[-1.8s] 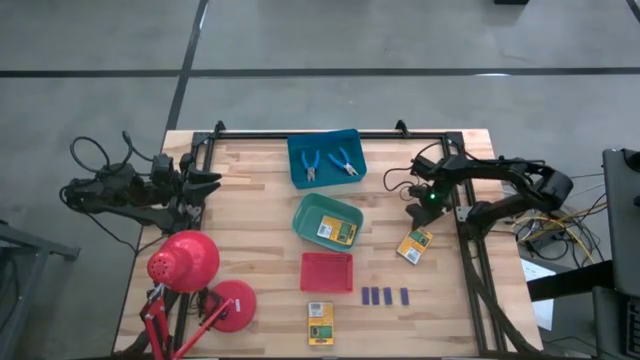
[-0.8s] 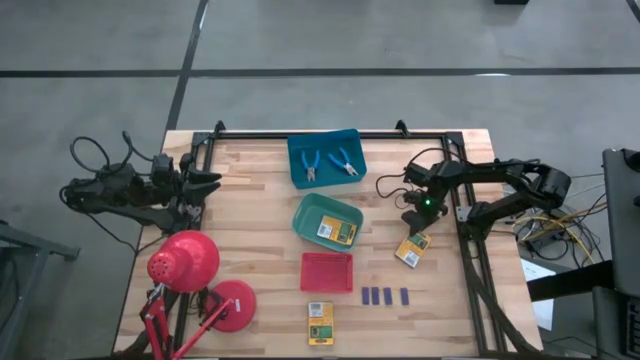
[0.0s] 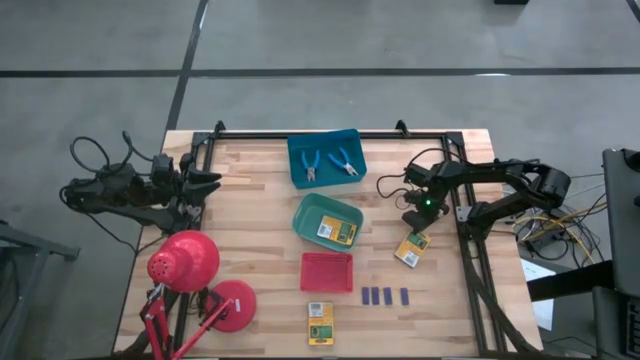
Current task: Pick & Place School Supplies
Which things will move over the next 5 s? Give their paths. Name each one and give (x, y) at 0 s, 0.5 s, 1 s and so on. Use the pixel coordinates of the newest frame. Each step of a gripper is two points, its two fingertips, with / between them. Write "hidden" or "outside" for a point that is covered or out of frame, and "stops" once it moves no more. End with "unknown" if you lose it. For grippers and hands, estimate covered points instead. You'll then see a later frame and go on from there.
yellow blister pack: (413, 248) (412, 248) (404, 239) (389, 209) (374, 179) (353, 189) (337, 206) (334, 219) (335, 223) stops
robot's right gripper: (412, 233)/(415, 232) (413, 232)/(413, 232) (407, 223)/(407, 223) (400, 197)/(400, 197) (385, 177)/(385, 177) (368, 186)/(368, 186) (347, 201)/(347, 201) (340, 217)/(340, 216) (340, 218)/(341, 216) (339, 220)/(340, 215) (336, 215)/(336, 209)

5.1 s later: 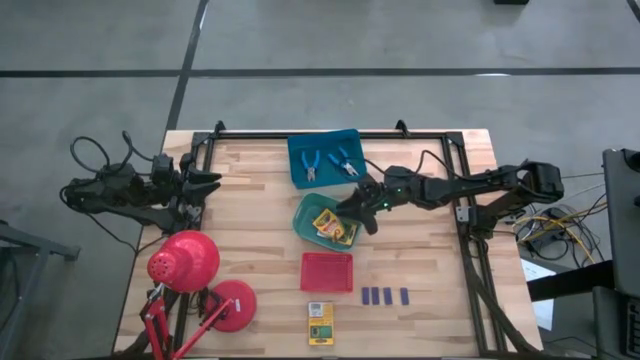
robot's left gripper: (231, 179)/(231, 187) (231, 179)/(231, 187) (231, 179)/(231, 187) (231, 179)/(231, 187) (231, 179)/(231, 187) (231, 179)/(231, 187) (230, 177)/(229, 183) (250, 183)/(248, 195) (266, 211)/(264, 221) (274, 243)/(273, 251) (277, 252)/(276, 258)
robot's right gripper: (335, 213)/(335, 207) (352, 204)/(351, 198) (368, 206)/(367, 200) (385, 203)/(384, 195) (388, 210)/(386, 202) (383, 213)/(381, 205) (378, 215)/(376, 208) (374, 217)/(372, 210) stops

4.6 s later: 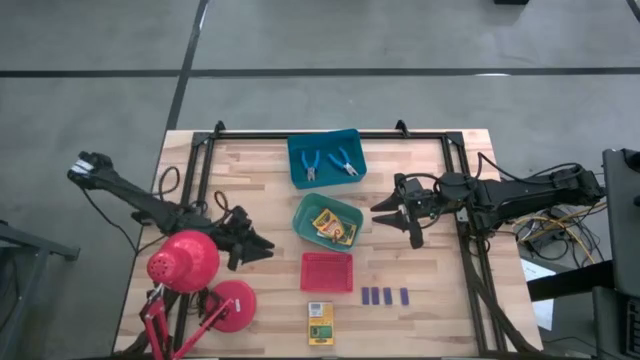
robot's left gripper: (274, 244)/(273, 253) (280, 256)/(278, 263) (289, 279)/(290, 286) (290, 285)/(290, 292) (290, 285)/(289, 293) (289, 285)/(289, 292) (291, 287)/(290, 295) (300, 303)/(300, 314) (307, 309)/(304, 322) (308, 317)/(306, 329) (312, 318)/(309, 331)

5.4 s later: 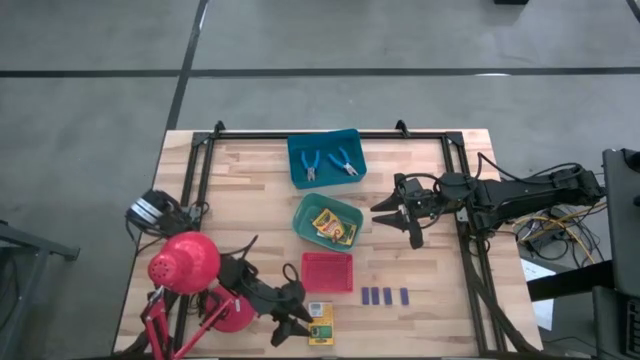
yellow blister pack: (321, 323) (321, 323) (321, 323) (321, 324) (320, 325) (315, 324) (312, 322) (312, 322) (309, 322) (295, 310) (281, 288)
robot's left gripper: (314, 322)/(312, 335) (315, 322)/(312, 336) (316, 309)/(313, 323) (315, 306)/(313, 320) (314, 310)/(311, 323) (300, 308)/(297, 322) (295, 298)/(292, 312) (302, 306)/(299, 319) (302, 313)/(298, 326) (286, 304)/(285, 316) (269, 278)/(270, 289)

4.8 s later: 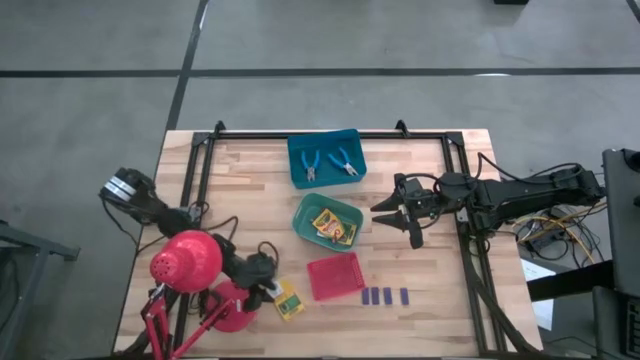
yellow blister pack: (284, 299) (276, 273) (273, 250) (274, 234) (274, 228) stops
robot's left gripper: (275, 289)/(275, 301) (265, 261)/(267, 271) (265, 238)/(269, 245) (267, 215)/(272, 221) (266, 221)/(272, 223) (259, 244)/(266, 244) (262, 251)/(269, 250) (266, 253)/(273, 252) (268, 244)/(275, 243) stops

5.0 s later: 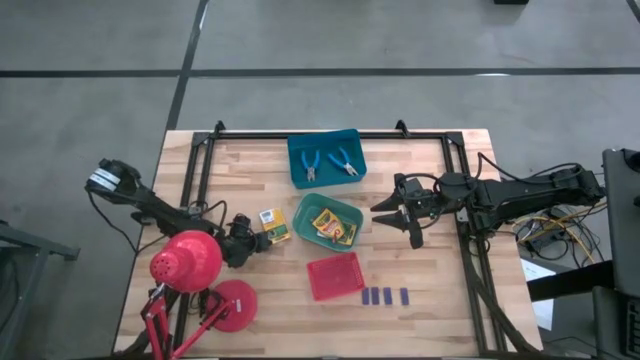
yellow blister pack: (274, 226) (273, 223) (277, 224) (282, 225) (285, 226) (285, 226) (285, 226) (286, 227) (278, 240) (255, 244) (250, 243)
robot's left gripper: (269, 242)/(270, 242) (270, 242)/(270, 242) (268, 232)/(268, 232) (268, 228)/(268, 228) (268, 233)/(269, 234) (276, 231)/(280, 237) (282, 221)/(288, 229) (288, 220)/(294, 228) (273, 235)/(278, 242) (247, 237)/(253, 245) (247, 235)/(253, 242)

